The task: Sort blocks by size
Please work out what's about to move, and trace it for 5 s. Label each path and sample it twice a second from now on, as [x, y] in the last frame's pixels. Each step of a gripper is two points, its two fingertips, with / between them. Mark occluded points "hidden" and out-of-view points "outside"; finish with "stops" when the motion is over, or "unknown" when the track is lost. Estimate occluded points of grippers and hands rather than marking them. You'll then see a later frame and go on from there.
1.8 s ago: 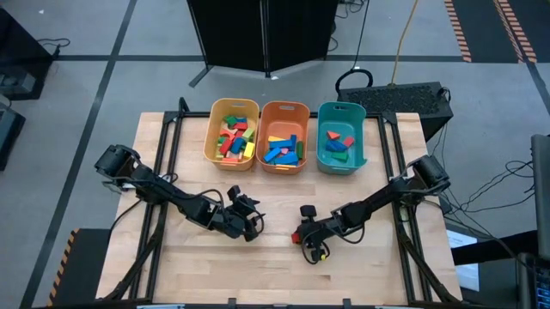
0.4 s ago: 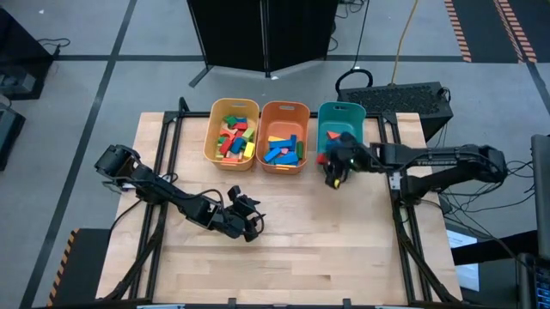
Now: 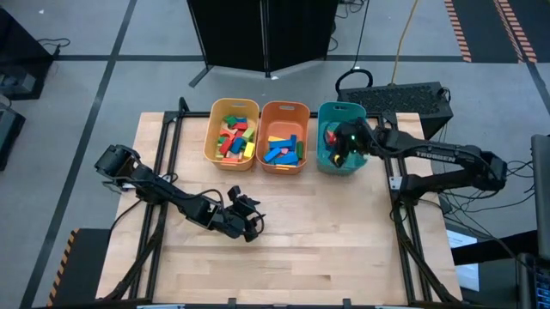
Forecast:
small red block: [331, 139] hidden hidden [328, 158] stops
robot's left gripper: [260, 203]/[265, 214] [260, 204]/[265, 216] [260, 204]/[265, 216] [261, 202]/[266, 214] [265, 201]/[269, 213] [267, 195]/[272, 206] [268, 189]/[273, 200] [272, 184]/[277, 194] [279, 186]/[279, 187] [262, 178]/[262, 178] [246, 172]/[246, 172]
robot's right gripper: [330, 144]/[334, 139] [335, 146]/[339, 141] [335, 147]/[341, 141] [338, 142]/[344, 135] [348, 137]/[353, 131] [329, 154]/[329, 153] [305, 185]/[305, 185] [298, 211]/[298, 211] [311, 209]/[311, 209] [328, 195]/[328, 195] [340, 180]/[340, 180]

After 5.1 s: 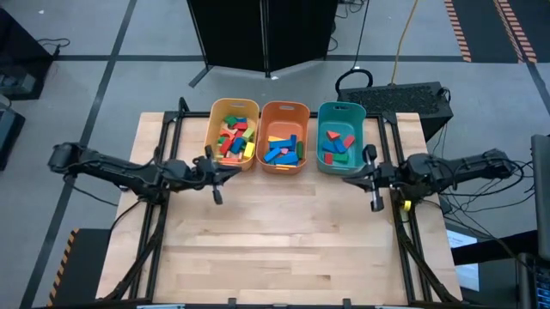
robot's left gripper: [243, 170]/[243, 170] [230, 170]/[230, 170] [228, 176]/[228, 176] [220, 175]/[220, 175] [216, 176]/[216, 176] [212, 176]/[212, 176] [215, 179]/[215, 179] stops
robot's right gripper: [342, 180]/[342, 180] [347, 183]/[347, 183] [346, 183]/[346, 183] [348, 180]/[348, 180] [347, 179]/[347, 179] [353, 183]/[353, 183] [348, 187]/[348, 187] [347, 189]/[347, 189] [346, 187]/[346, 187] stops

